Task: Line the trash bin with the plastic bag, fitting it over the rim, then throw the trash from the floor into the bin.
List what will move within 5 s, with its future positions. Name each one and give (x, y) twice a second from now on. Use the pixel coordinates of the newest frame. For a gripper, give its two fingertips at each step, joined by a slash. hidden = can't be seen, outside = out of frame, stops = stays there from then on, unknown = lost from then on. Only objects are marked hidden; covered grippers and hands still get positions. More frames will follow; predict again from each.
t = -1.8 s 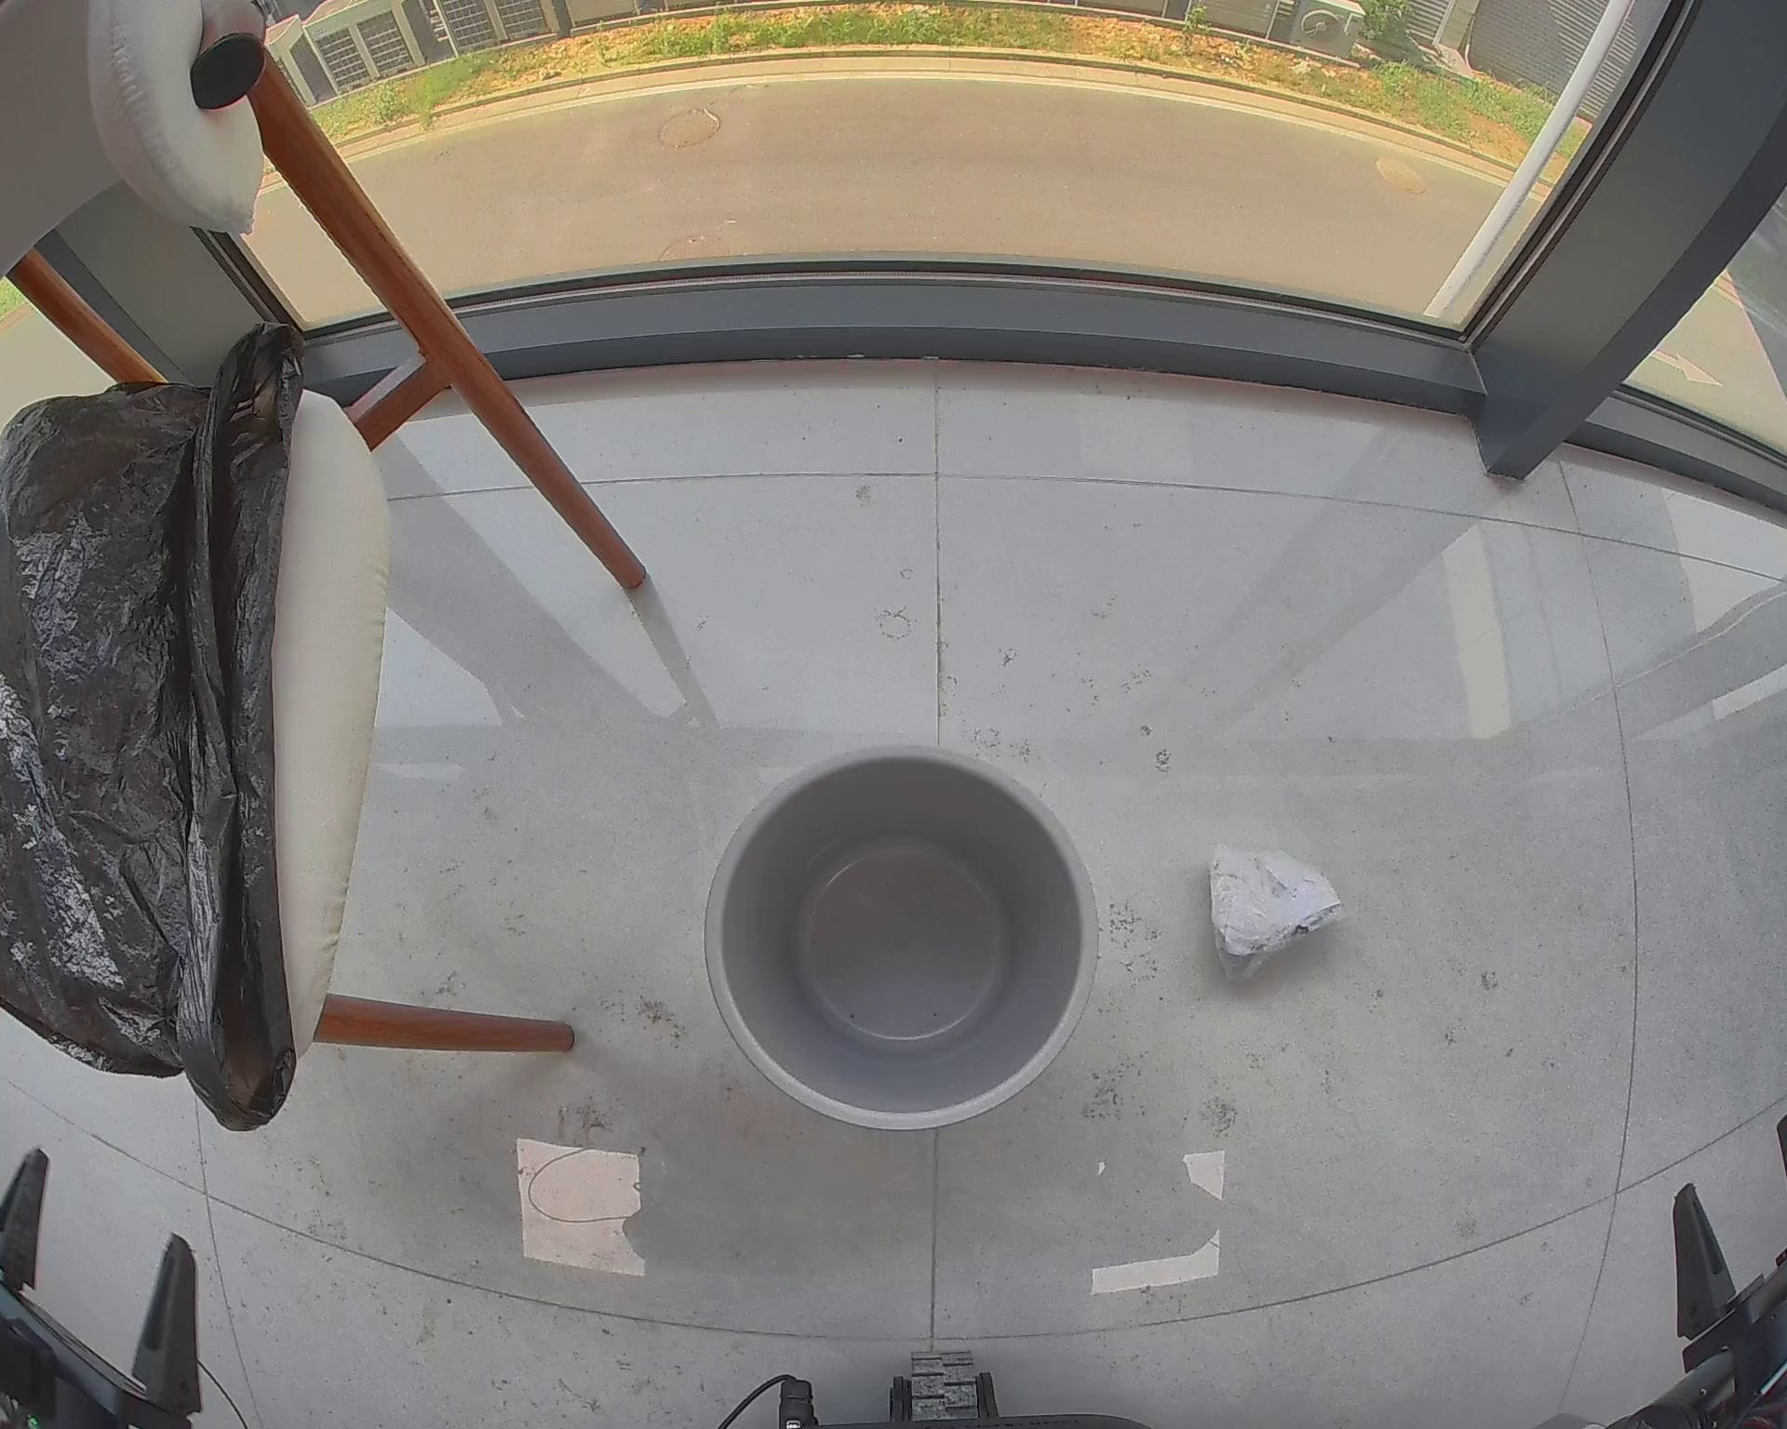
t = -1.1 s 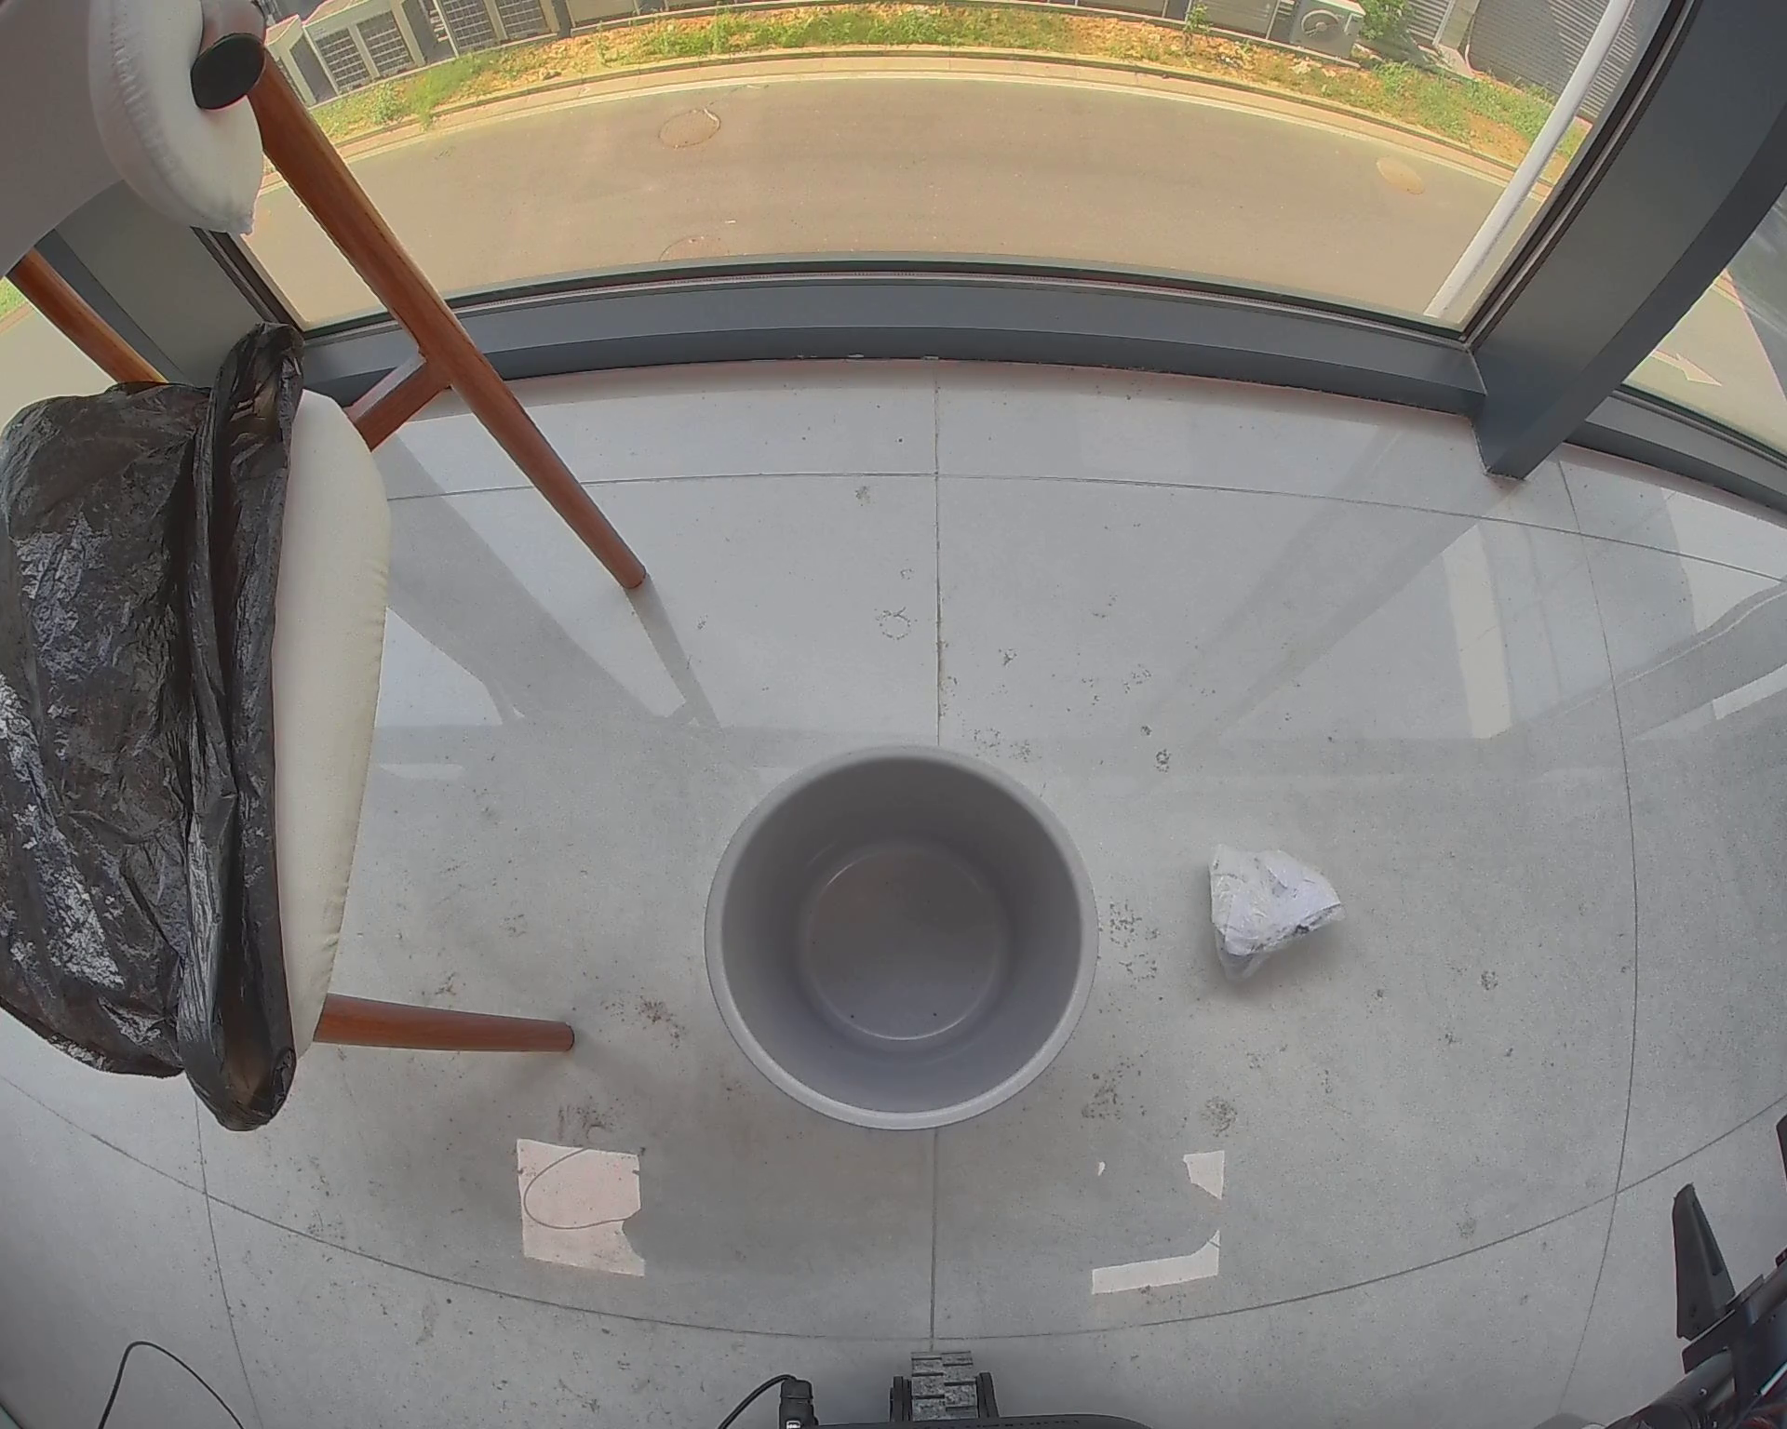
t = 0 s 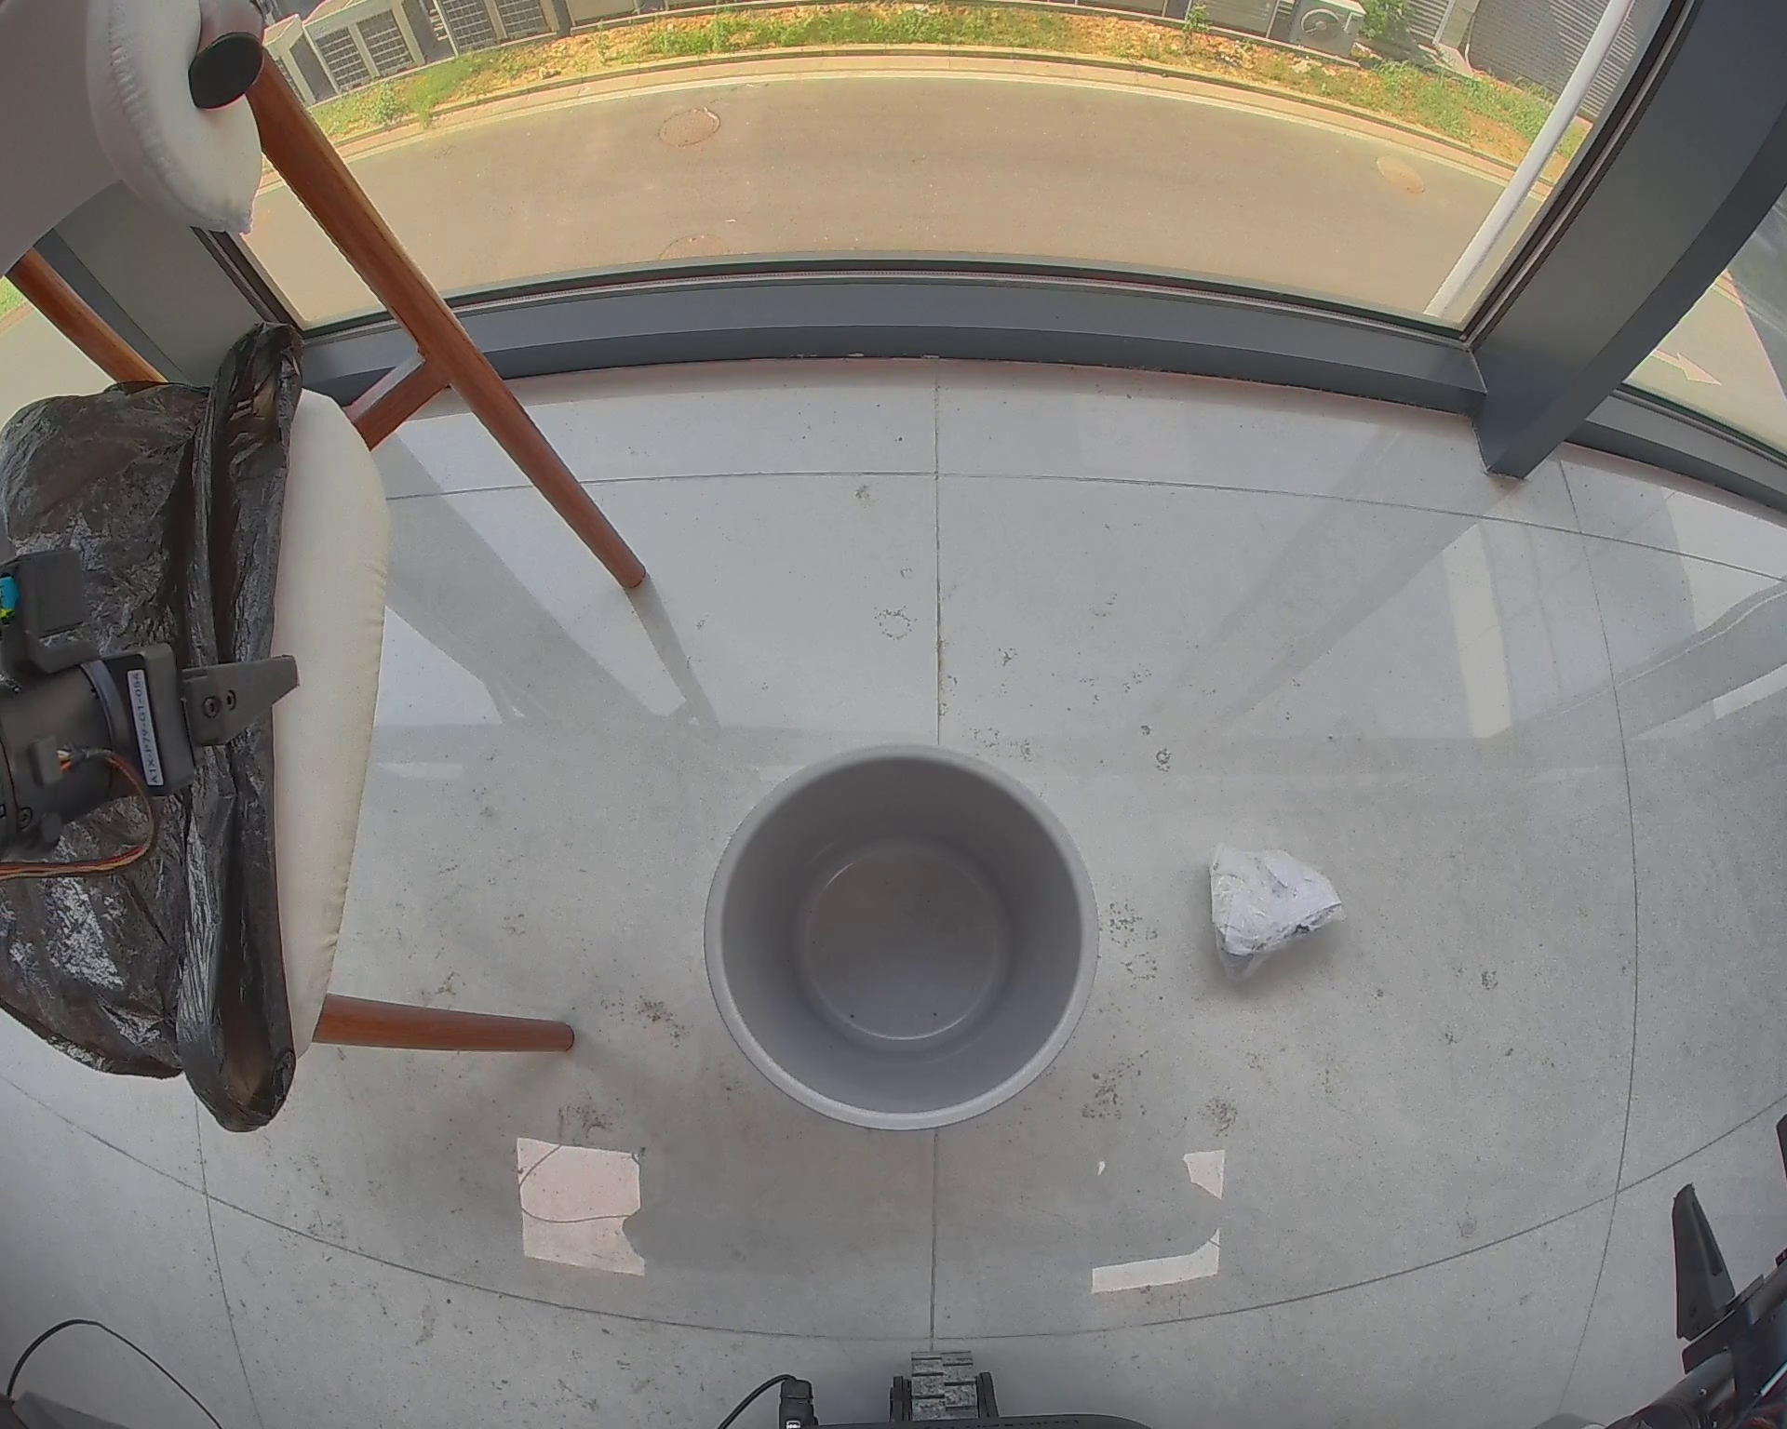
black plastic bag: (134, 731) (131, 731) (134, 745) (172, 748) (277, 722) (460, 710) (632, 775) (804, 840) (896, 857) (868, 803) (835, 745)
robot's left gripper: (161, 691)/(289, 673) (182, 665)/(297, 642) (248, 686)/(258, 685) (257, 754)/(264, 754) (363, 826)/(366, 832) (462, 1041)/(452, 1055) (611, 1005)/(596, 1025) (785, 897)/(786, 908) (724, 825)/(727, 834) (723, 733)/(728, 743) (716, 723)/(723, 735)

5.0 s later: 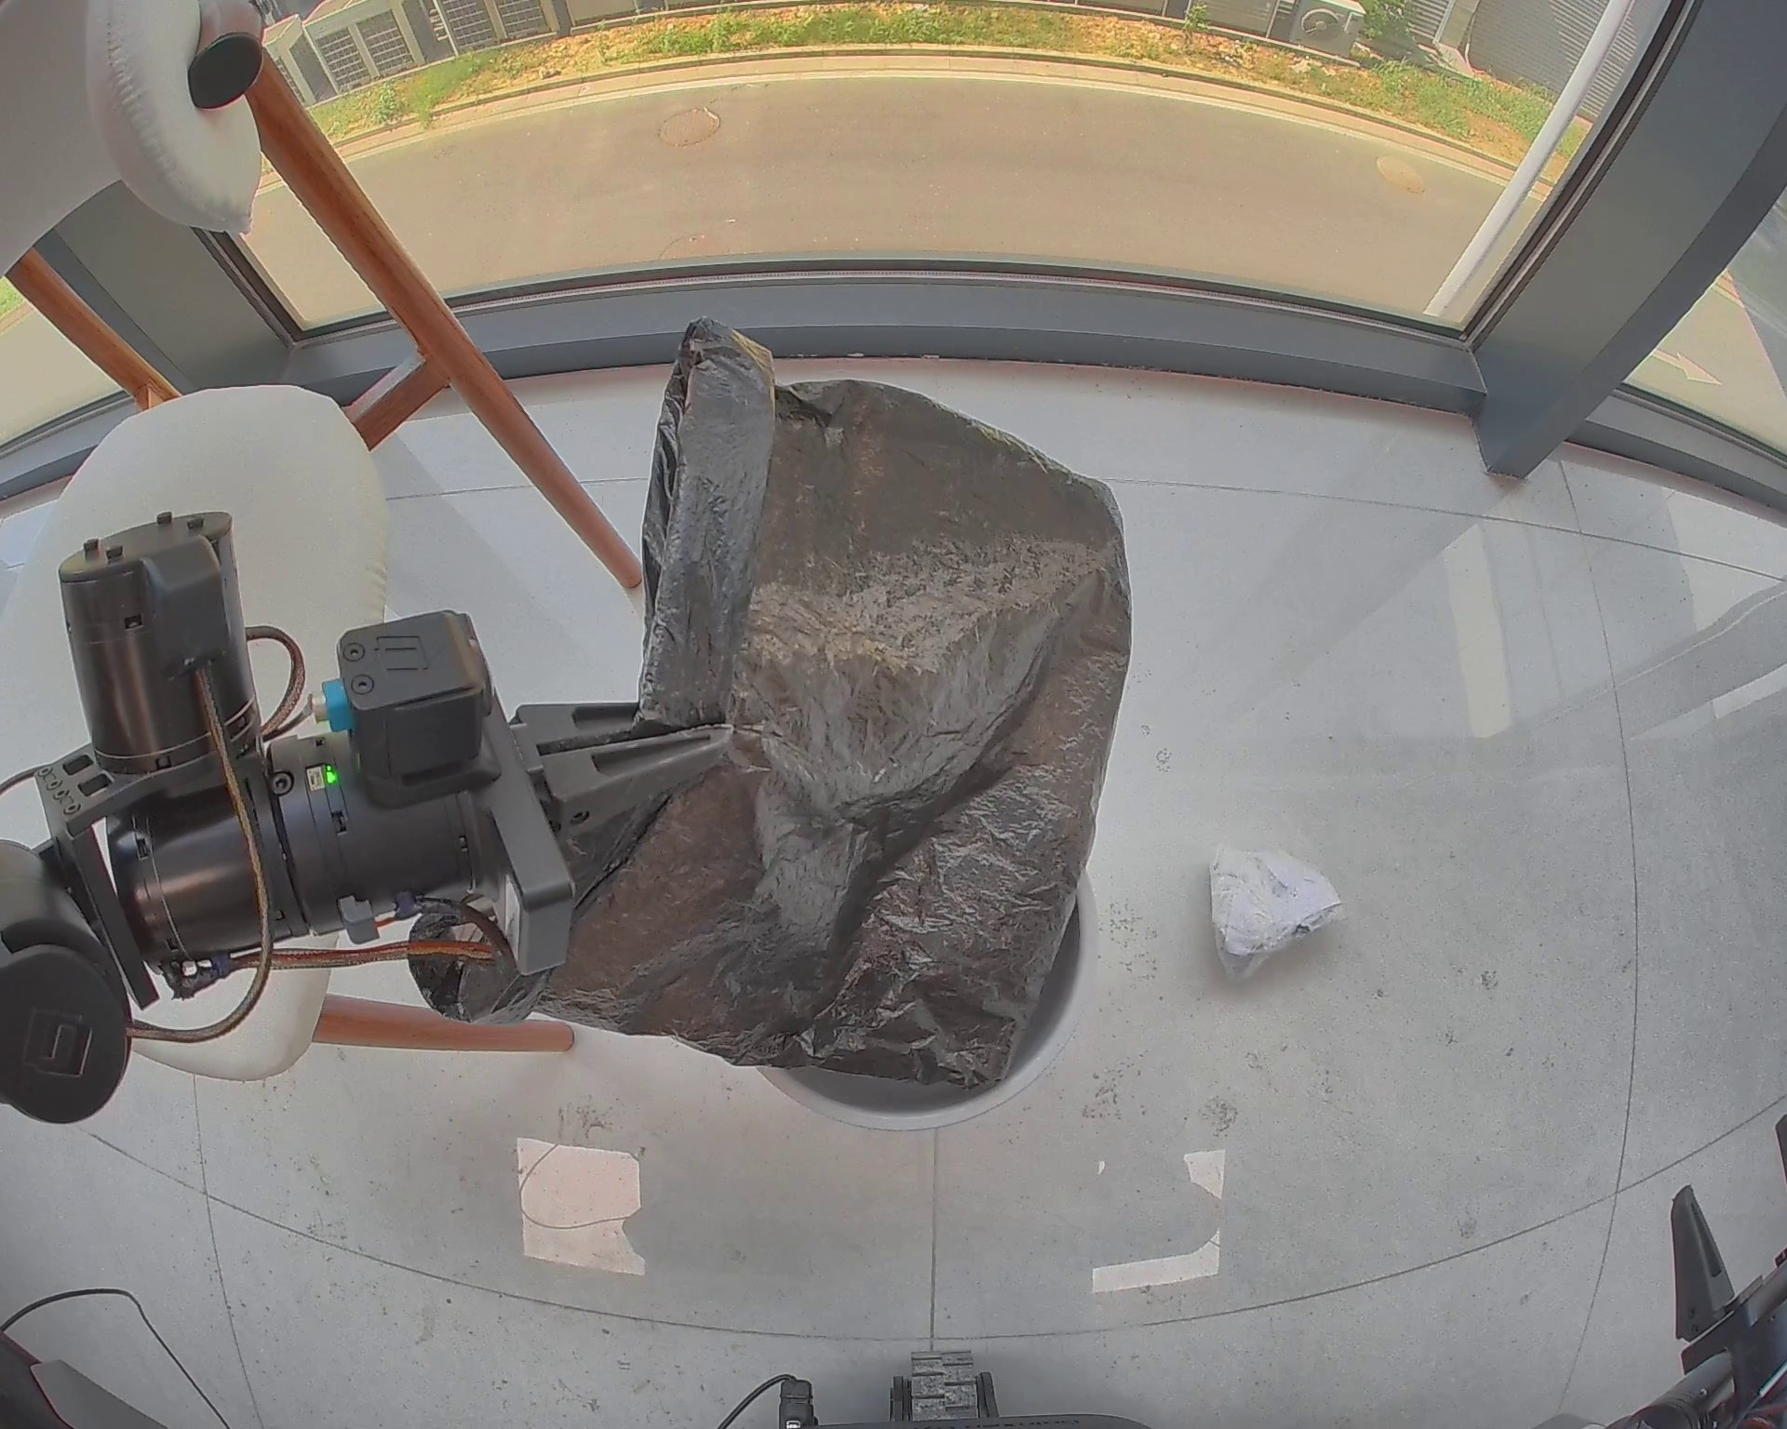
black plastic bag: (835, 745) (799, 731) (771, 804) (766, 808) (801, 845) (816, 874) (780, 879) (762, 902) (811, 885) (875, 908) (899, 924)
robot's left gripper: (716, 723)/(723, 735) (630, 957)/(636, 972) (587, 1023)/(594, 1039) (597, 1021)/(603, 1036) (638, 1090)/(644, 1106) (658, 1089)/(664, 1104) (662, 968)/(669, 983) (679, 974)/(686, 988) (769, 1001)/(774, 1015) (890, 1050)/(894, 1063) (897, 1063)/(899, 1075)
robot's right gripper: (1685, 1191)/(1779, 1128) (1687, 1187)/(1782, 1124) (1723, 1087)/outside (1571, 800)/(1574, 798) (1242, 552)/(1247, 552) (1068, 736)/(1073, 734) (958, 933)/(963, 930) (903, 1011)/(908, 1008) (965, 855)/(970, 854) (1158, 823)/(1163, 823) (1064, 914)/(1212, 880)

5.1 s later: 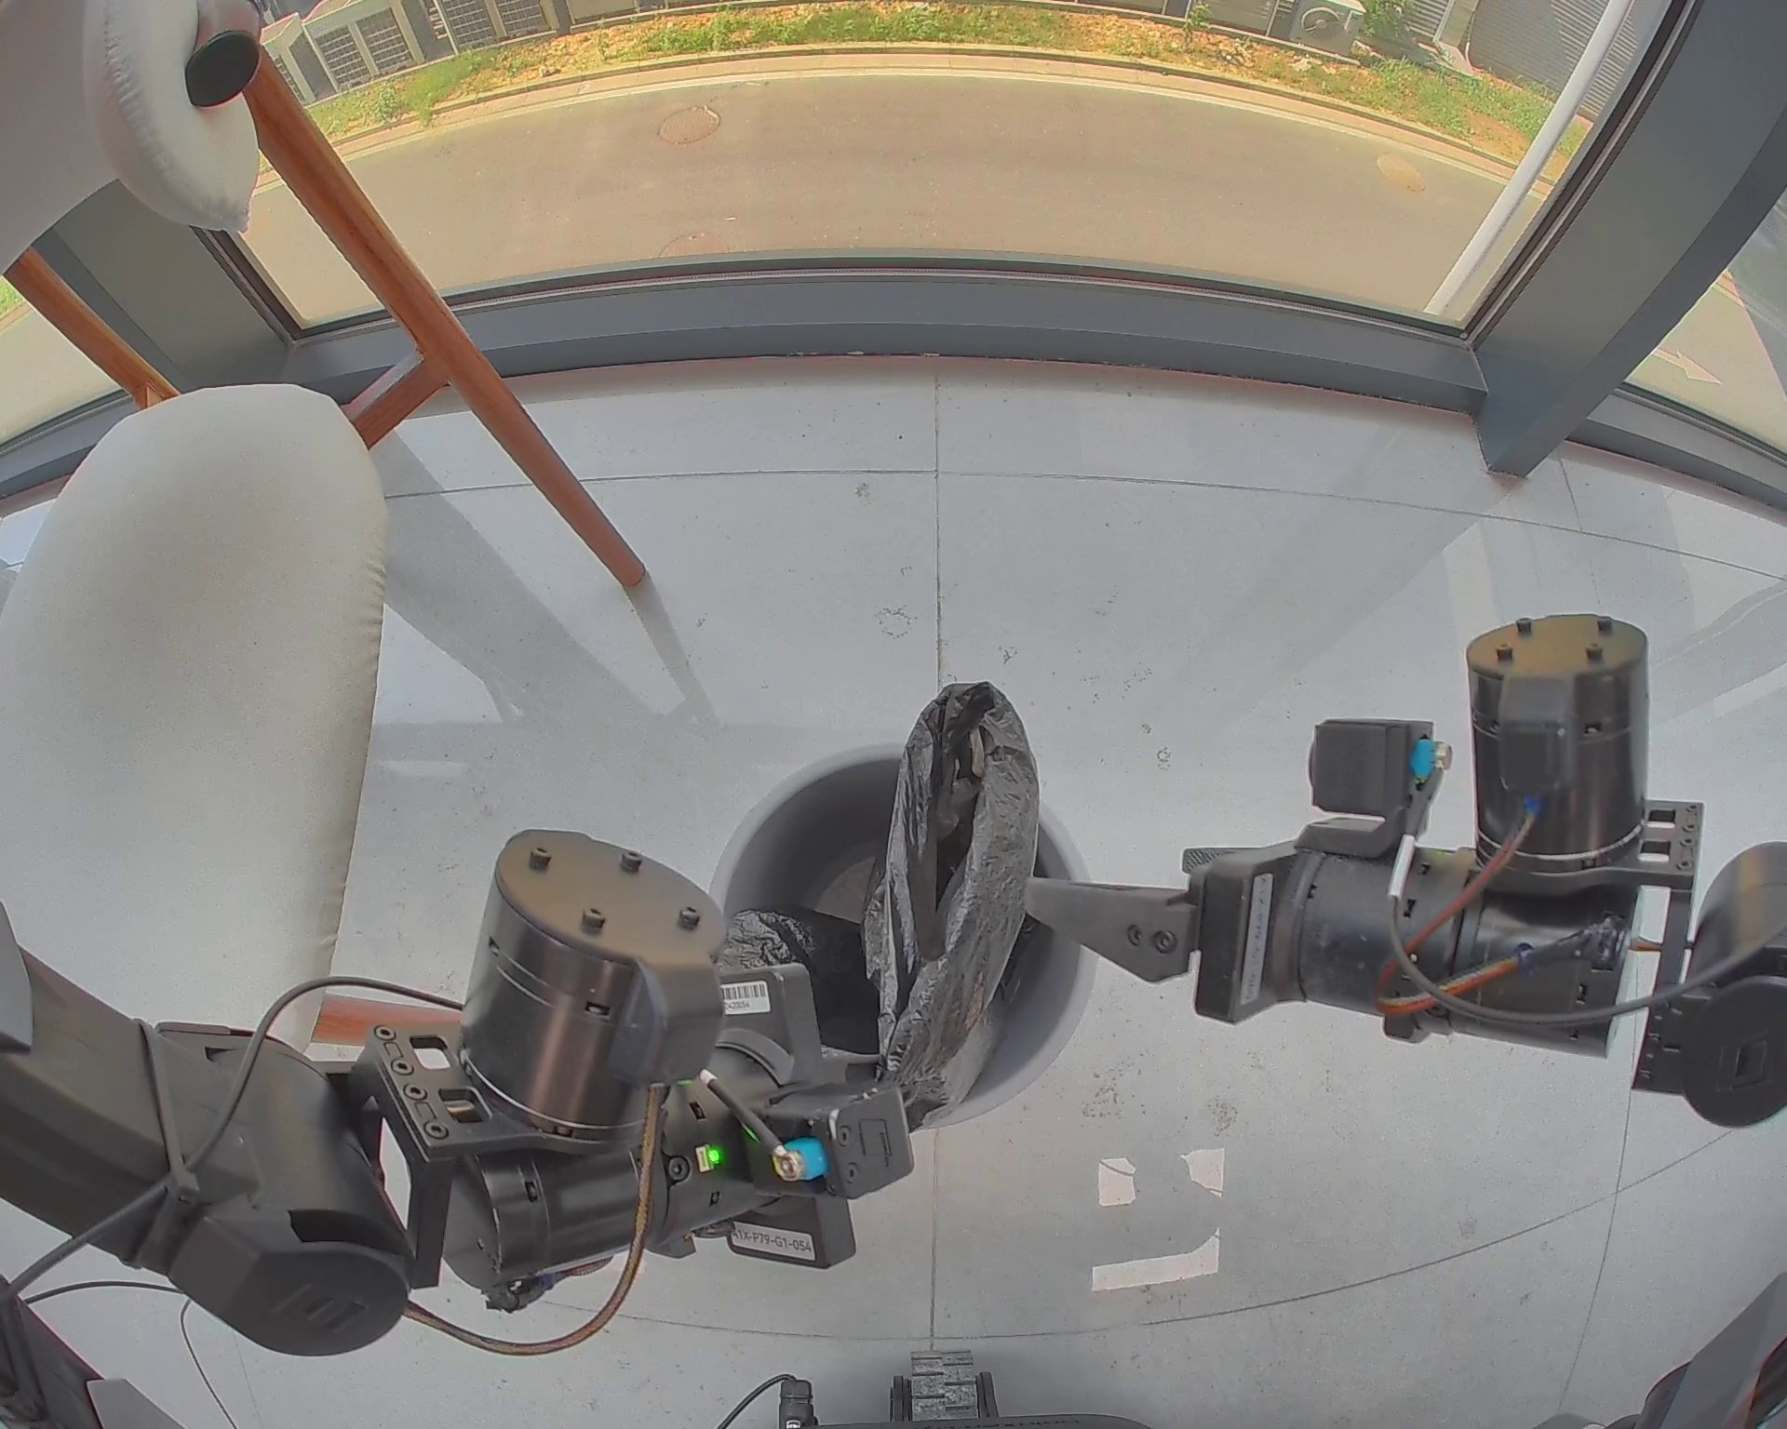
black plastic bag: (902, 927) (941, 943) (957, 955) (963, 951) (963, 936) (960, 939) (953, 954) (940, 972) stops
robot's left gripper: (904, 1071)/(906, 1083) (925, 1101)/(927, 1114) (905, 1068)/(907, 1080) (909, 1068)/(912, 1080) (932, 1053)/(940, 1078) (885, 962)/(977, 1140) (846, 978)/(937, 1144) (811, 1030)/(891, 1180) (770, 987)/(856, 1130) (808, 1012)/(847, 1076) (804, 996)/(808, 1003)
robot's right gripper: (1038, 899)/(1190, 868) (966, 983)/(1125, 940) (990, 1012)/(1149, 967) (1048, 974)/(1073, 968) (1048, 872)/(1055, 870) (1064, 872)/(1070, 871) (1058, 878)/(1064, 877) (1048, 882)/(1054, 880) (1035, 877)/(1040, 875) (1036, 877)/(1041, 875) (1071, 891)/(1076, 889)

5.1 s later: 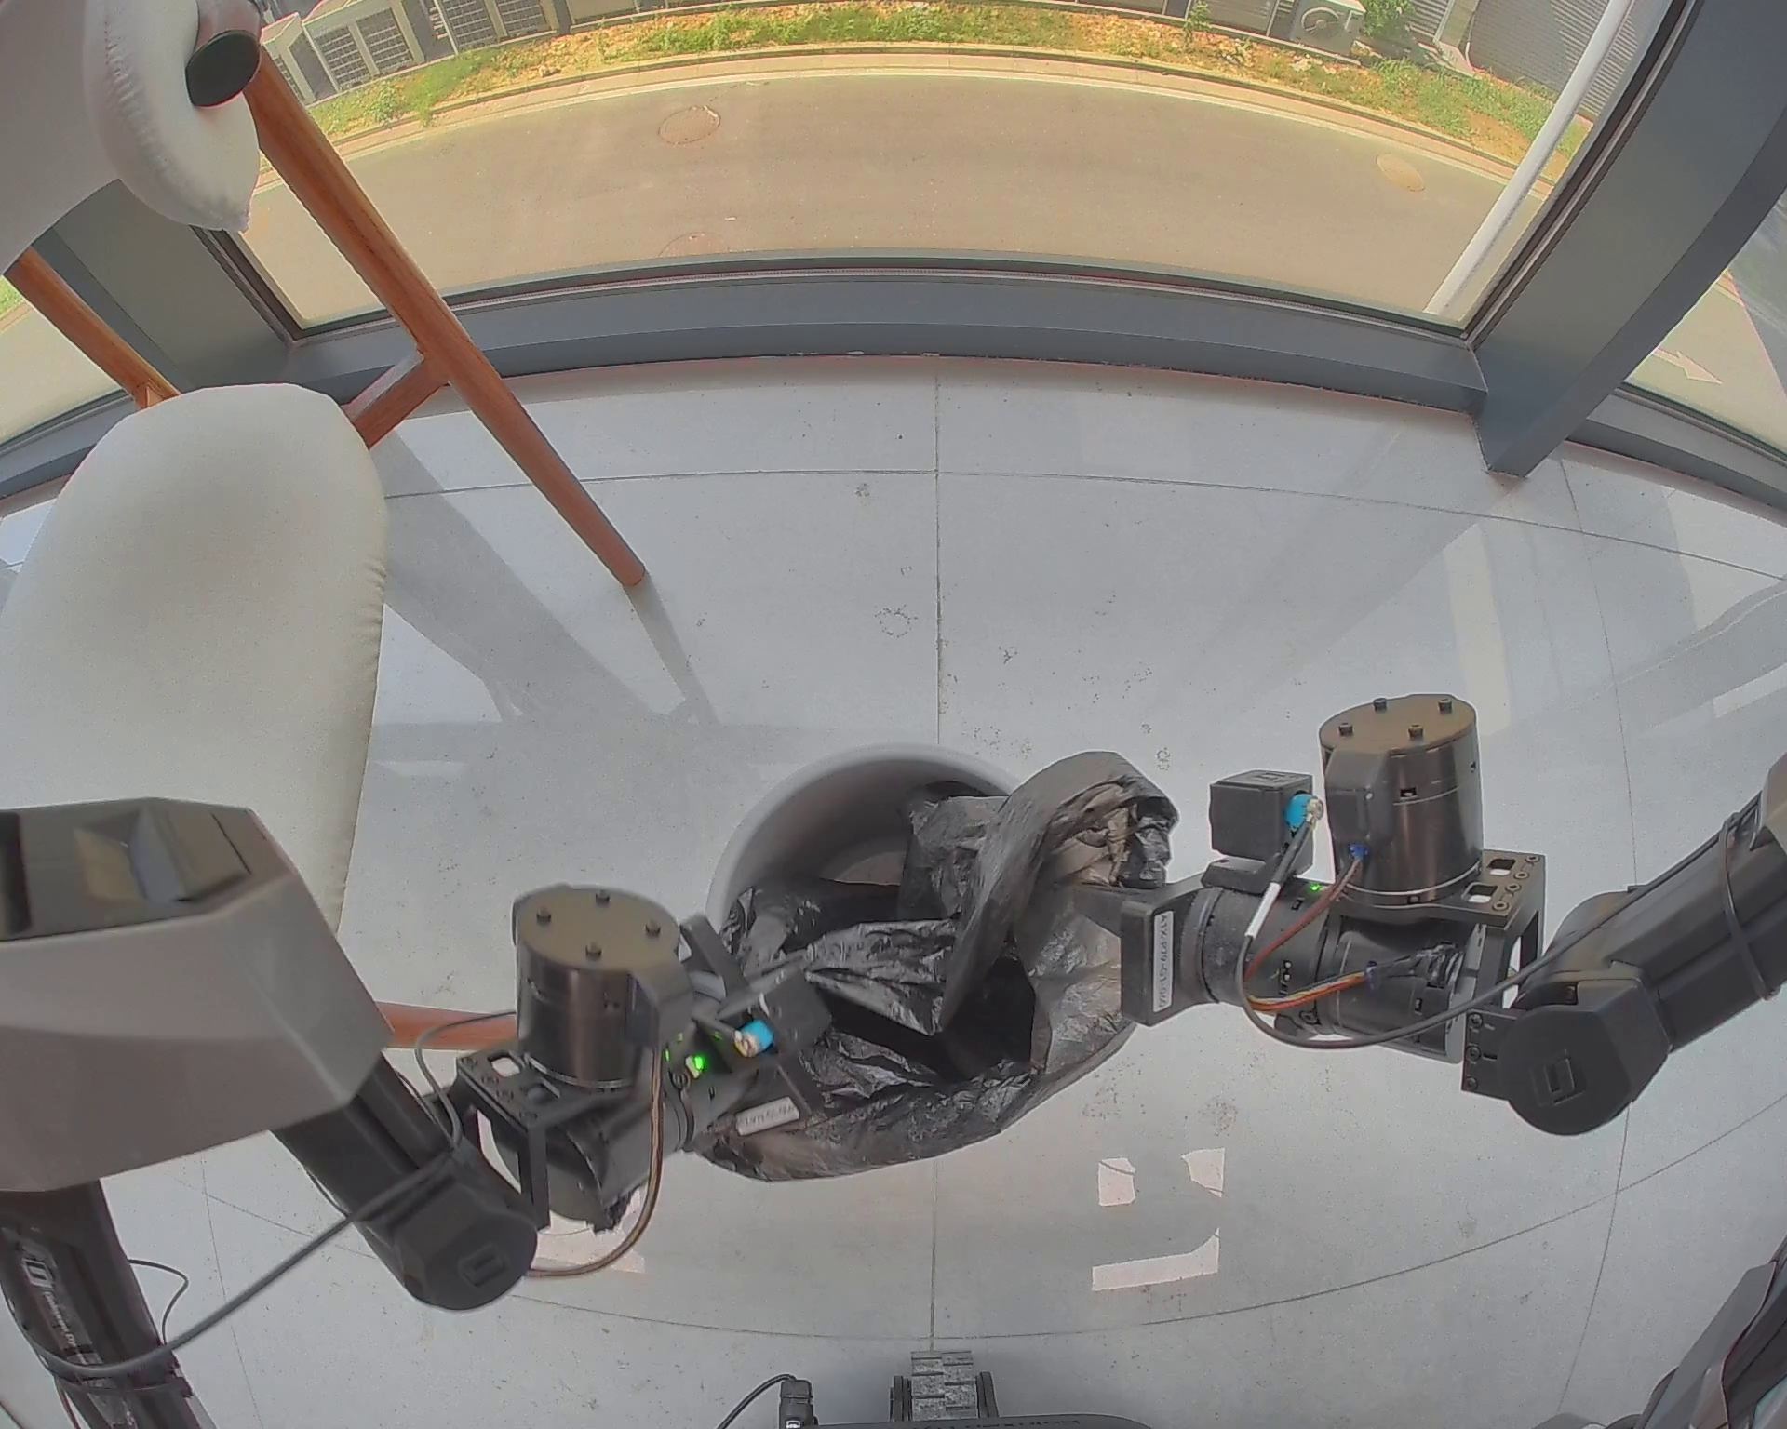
black plastic bag: (944, 977) (963, 876) (935, 865) (907, 854) (895, 856) (876, 865) (865, 878) (878, 901) (892, 927) stops
robot's left gripper: (802, 946)/(807, 953) (749, 711)/(756, 717) (682, 727)/(688, 731) (668, 739)/(675, 743) (660, 788)/(666, 791) (629, 864)/(635, 866) (626, 906)/(632, 908) (645, 928)/(652, 931) (636, 986)/(642, 989) (642, 1047)/(649, 1050) (595, 1006)/(719, 1072)
robot's right gripper: (1087, 902)/(1093, 900) (1160, 884)/(1164, 881) (1123, 799)/(1127, 797) (1076, 805)/(1133, 786) (1058, 895)/(1179, 934) (931, 1005)/(1085, 1068) (890, 916)/(1028, 983) (985, 930)/(992, 933) (1125, 1031)/(1132, 1030) (1060, 1107)/(1201, 1083) (1183, 949)/(1312, 959)

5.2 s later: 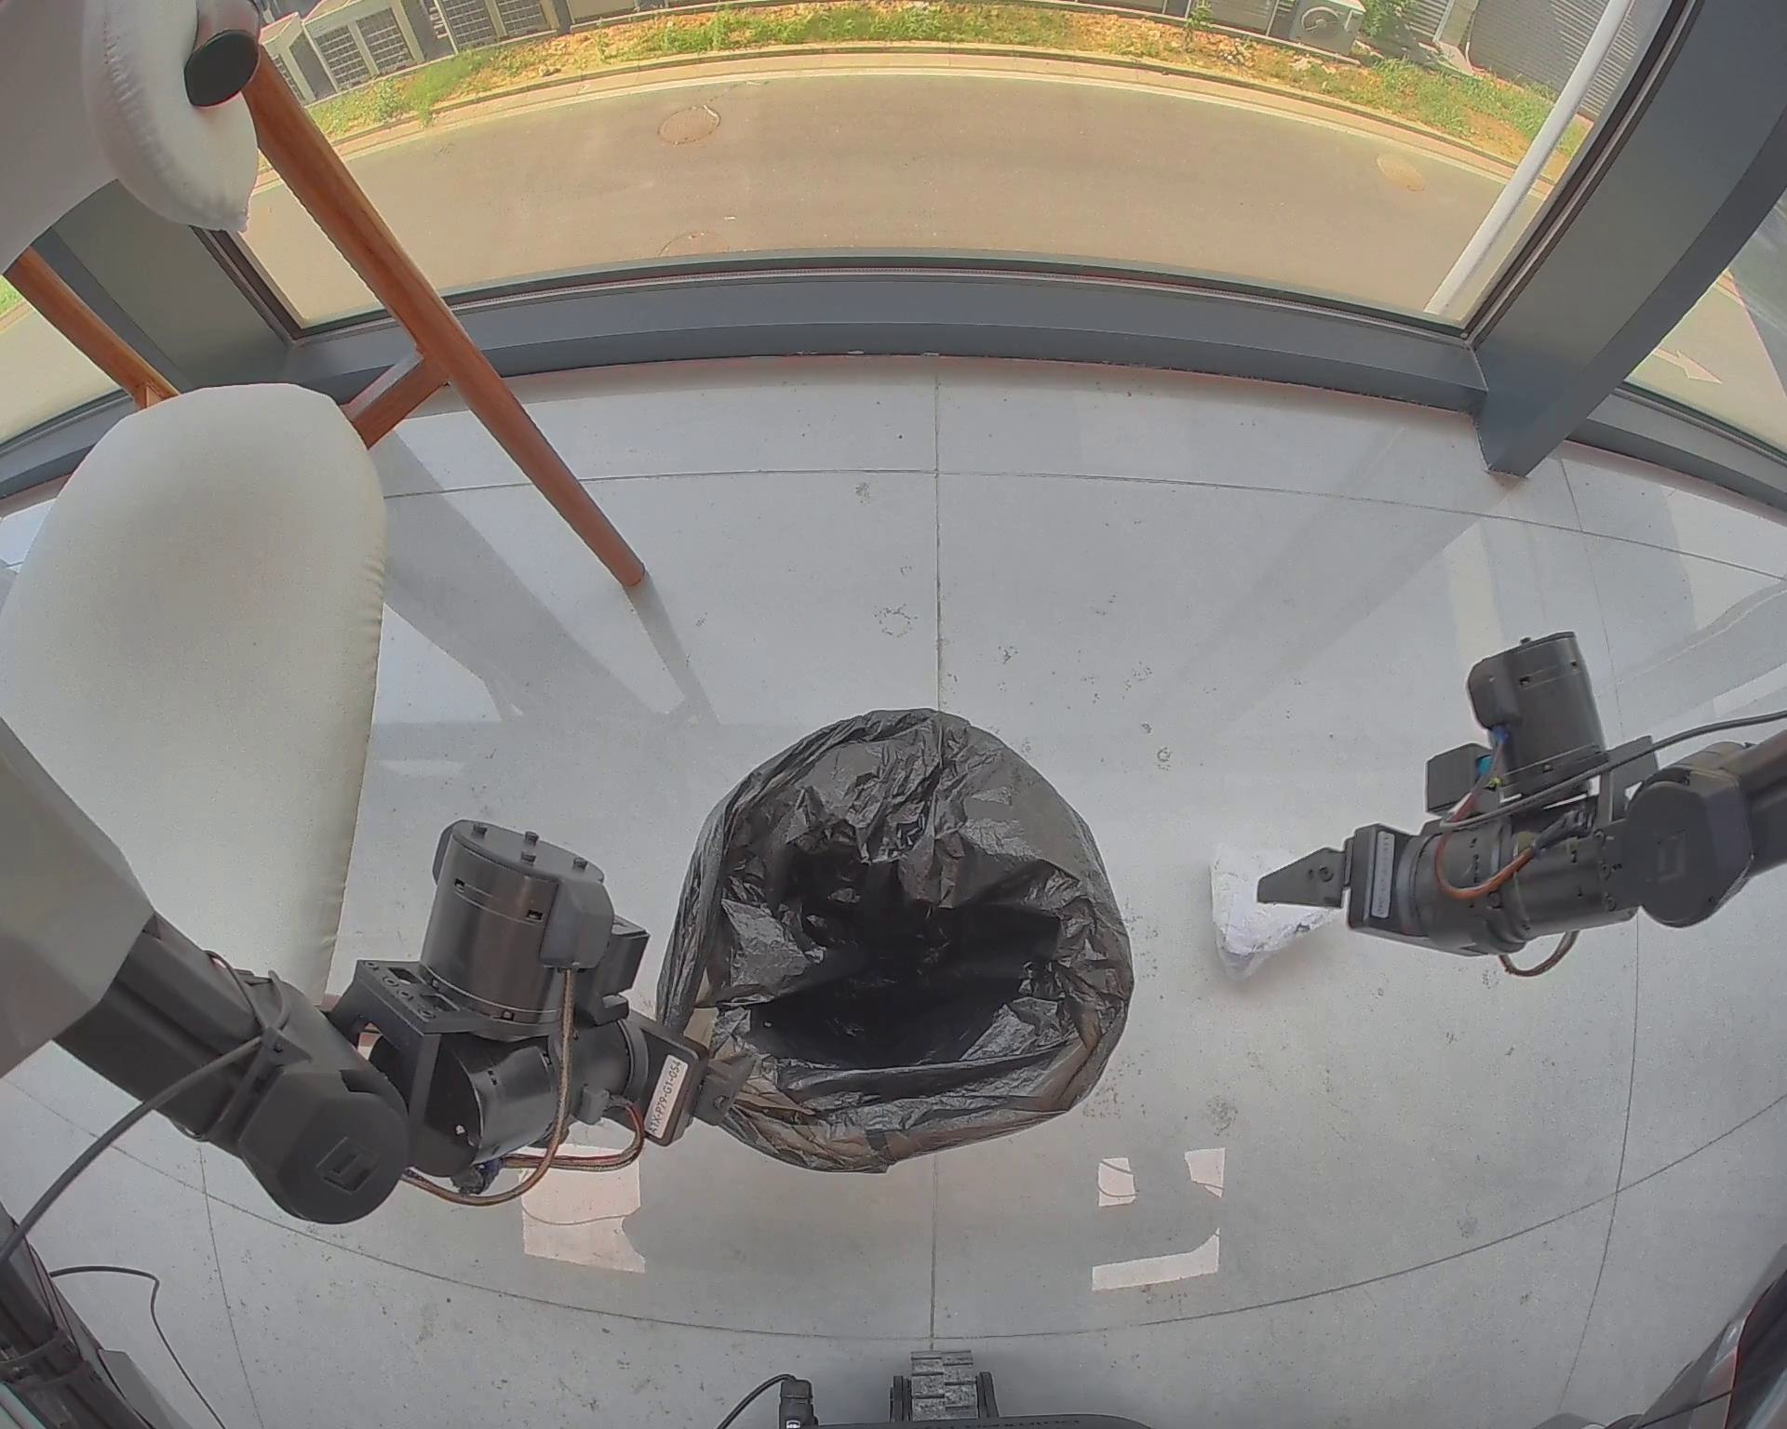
crumpled white paper: (1268, 907) (1268, 907) (1268, 907) (1266, 908) (1263, 910) (1260, 912) (1230, 917) (1264, 885) (1286, 851) (1203, 857) (1000, 907)
robot's left gripper: (595, 987)/(742, 1060) (545, 883)/(696, 931) (525, 830)/(667, 856) (593, 841)/(747, 864) (529, 796)/(704, 819) (406, 736)/(591, 739) (266, 700)/(447, 675) (170, 699)/(338, 655) (13, 764)/(140, 696) outside outside
robot's right gripper: (1265, 896)/(1380, 924) (1310, 821)/(1405, 859) (1344, 806)/(1436, 844) (1306, 832)/(1397, 865) (1261, 872)/(1345, 918) (1243, 859)/(1316, 919) (1238, 876)/(1271, 906) (1272, 867)/(1279, 873) (1327, 756)/(1335, 764) (1187, 774)/(1199, 781) (988, 827)/(1002, 831)

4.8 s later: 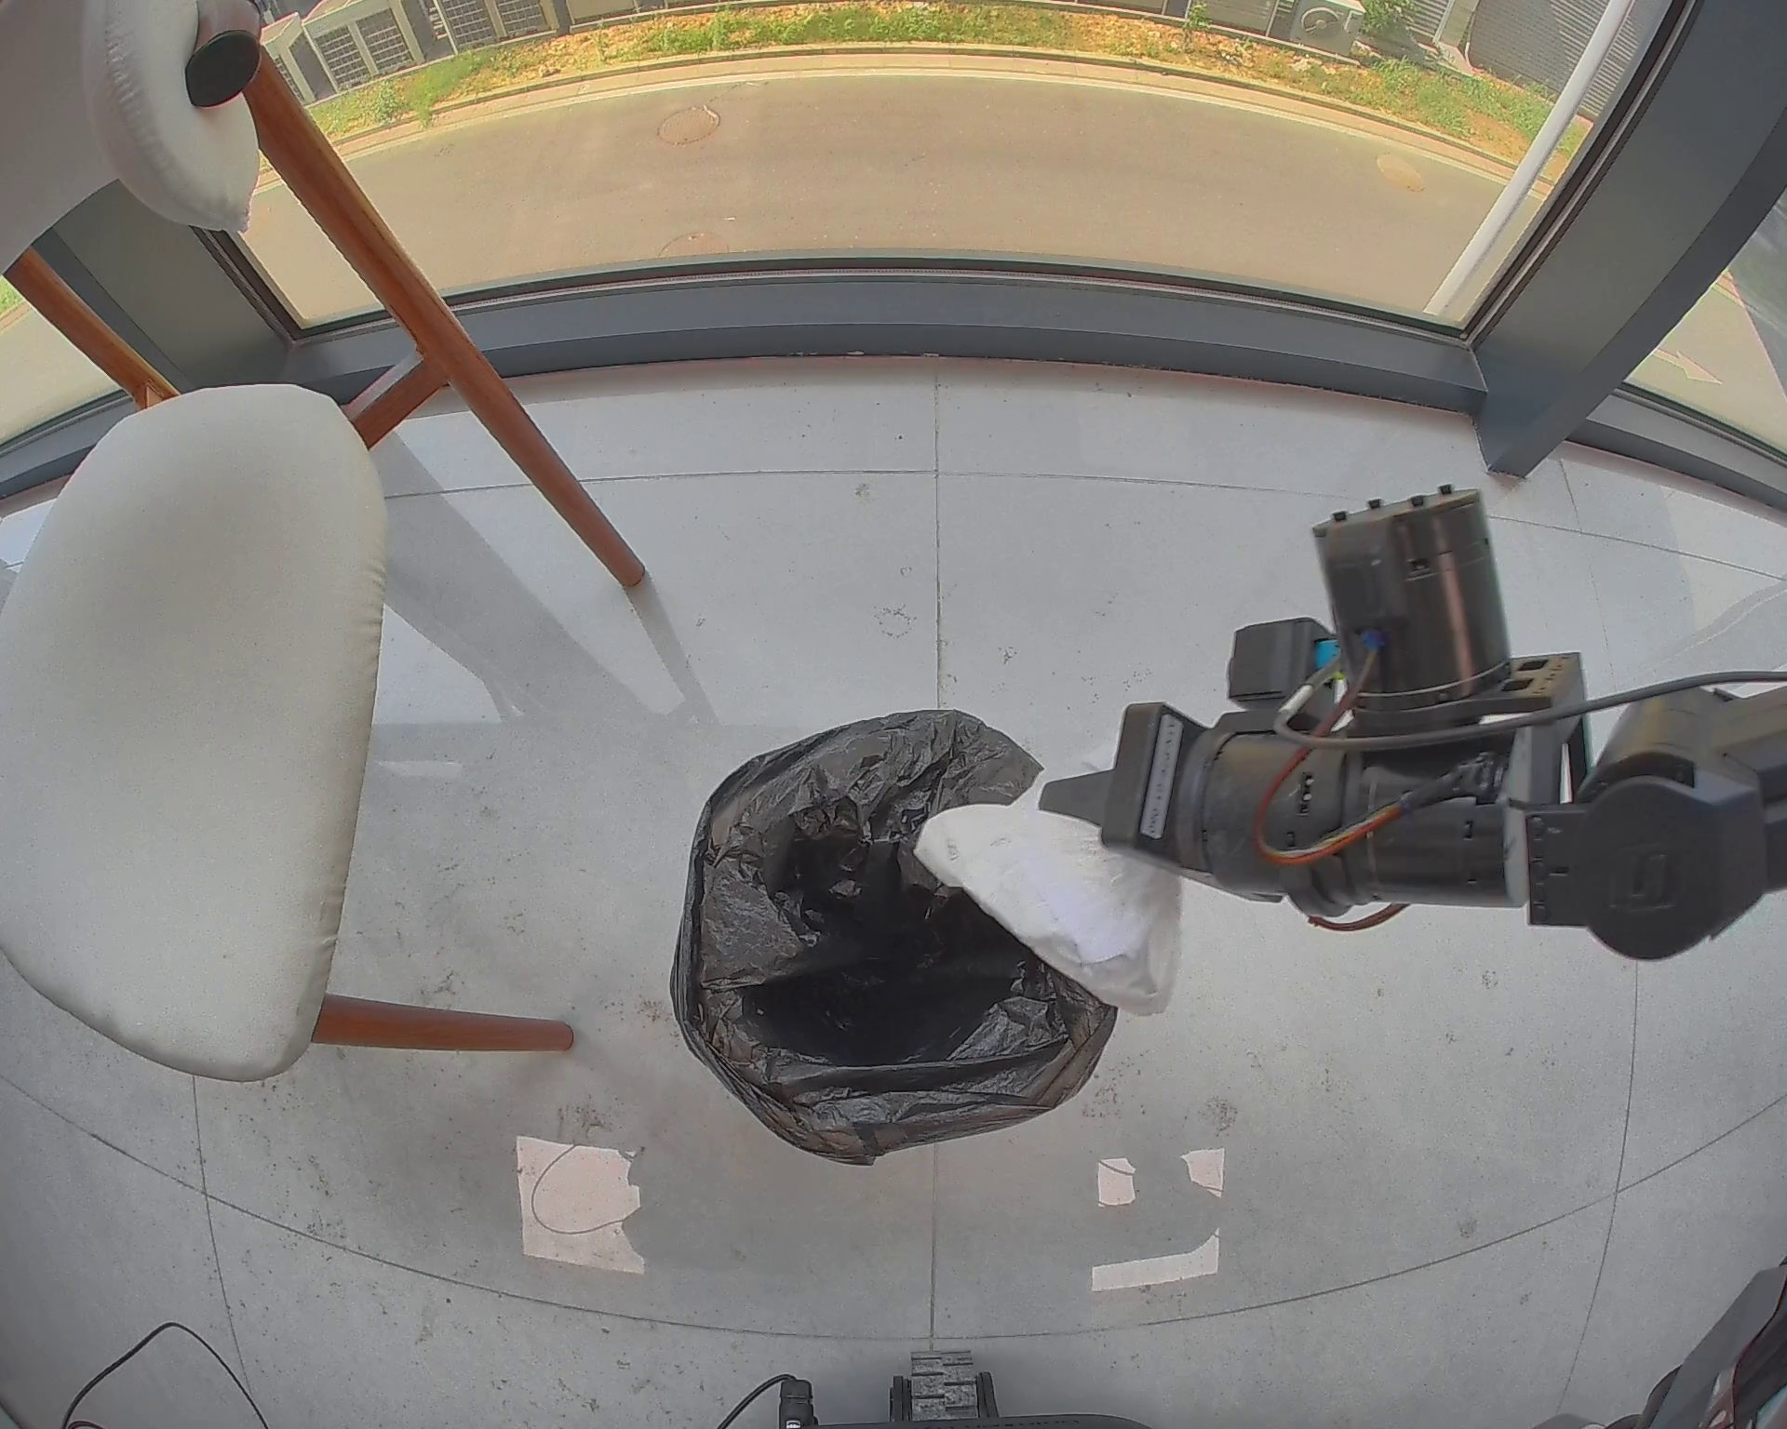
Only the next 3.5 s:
crumpled white paper: (1064, 896) (905, 924) (860, 963) stops
robot's left gripper: outside outside outside (80, 1197)/(218, 1332) (129, 1233)/(263, 1335) (108, 1198)/(243, 1288) (97, 1202)/(228, 1277) (94, 1202)/(225, 1275)
robot's right gripper: (1047, 808)/(1061, 813) (899, 844)/(930, 853) (872, 796)/(1020, 835) (1252, 633)/(1368, 714) (1499, 698)/(1585, 776) (1674, 898)/(1738, 928) (1692, 1161)/(1779, 1114) (1683, 1192)/(1778, 1130)

